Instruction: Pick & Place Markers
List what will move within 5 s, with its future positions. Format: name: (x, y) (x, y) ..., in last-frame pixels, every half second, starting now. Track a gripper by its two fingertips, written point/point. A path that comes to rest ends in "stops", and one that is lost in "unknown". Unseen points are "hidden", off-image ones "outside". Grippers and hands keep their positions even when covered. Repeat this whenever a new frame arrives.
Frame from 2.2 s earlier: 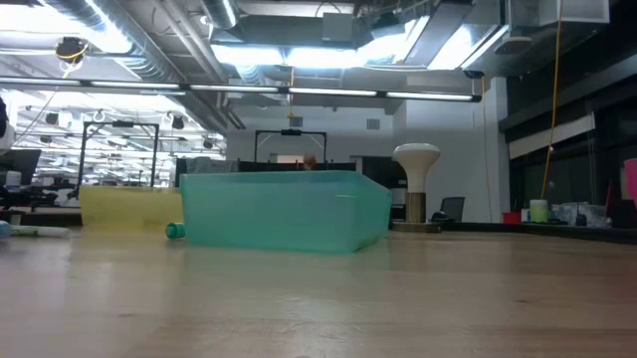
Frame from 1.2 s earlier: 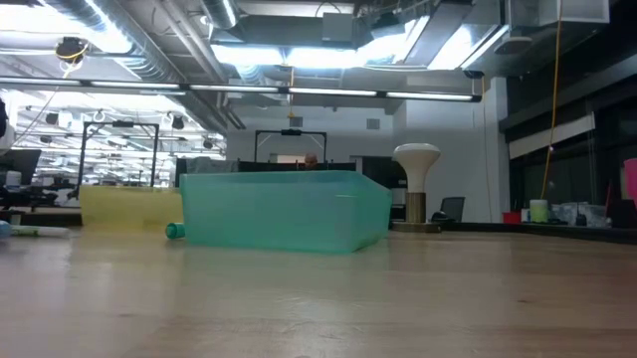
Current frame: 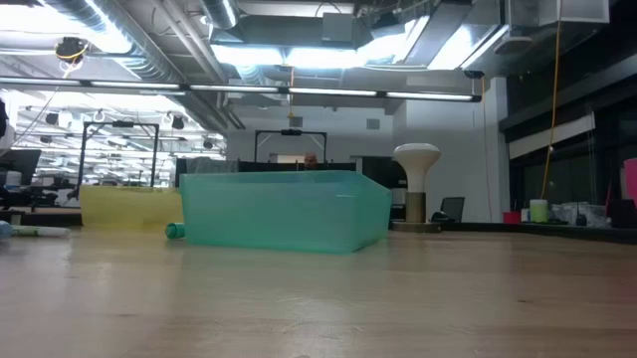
robot's left gripper: outside outside outside outside outside outside outside (224, 35)/(242, 6) (146, 50)/(146, 25) (89, 67)/(13, 39) (79, 103)/outside
robot's right gripper: outside outside outside outside outside outside outside outside (393, 14)/(388, 19) (379, 10)/(376, 17) (381, 7)/(377, 16)

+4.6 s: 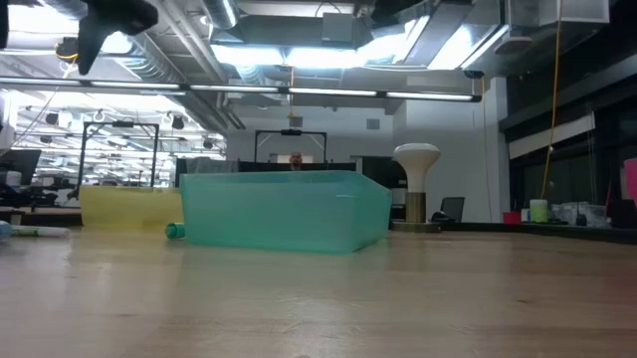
robot's left gripper: (80, 73)/outside (71, 115)/outside (49, 163)/outside (45, 185)/outside (60, 200)/outside (52, 232)/outside (78, 217)/outside (22, 197)/outside (6, 235)/outside (4, 254)/outside outside

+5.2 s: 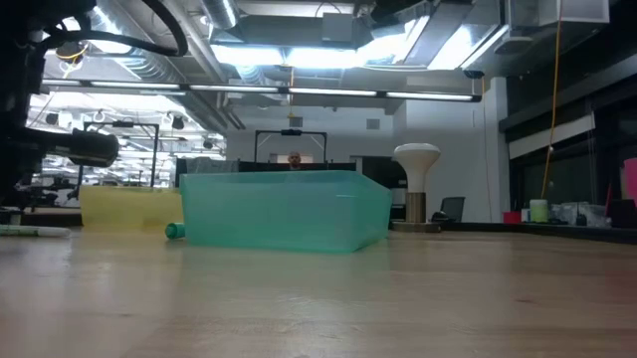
light blue marker: hidden hidden (170, 105) (247, 27) hidden hidden hidden hidden hidden hidden hidden
robot's left gripper: outside (42, 204)/(21, 203) (184, 117)/(173, 116) (278, 13)/(271, 10) outside outside outside outside outside outside outside
robot's right gripper: (381, 7)/(377, 16) (380, 7)/(377, 16) (380, 6)/(376, 15) outside/(394, 10) outside outside outside outside outside outside outside

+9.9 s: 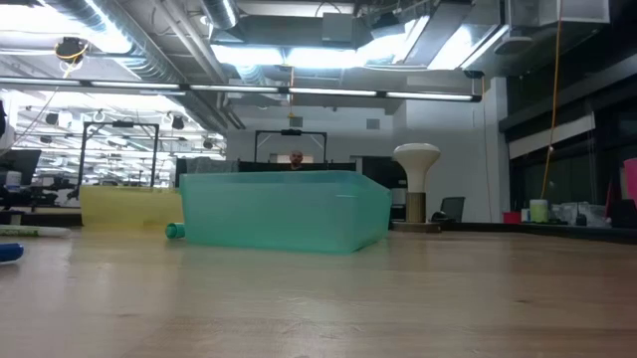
robot's left gripper: outside outside outside outside outside outside outside outside outside outside (0, 22)/outside
robot's right gripper: outside outside (553, 14)/(552, 14) outside outside outside outside (416, 9)/(416, 10) (416, 9)/(415, 10) (417, 9)/(417, 11) (420, 3)/(420, 5)

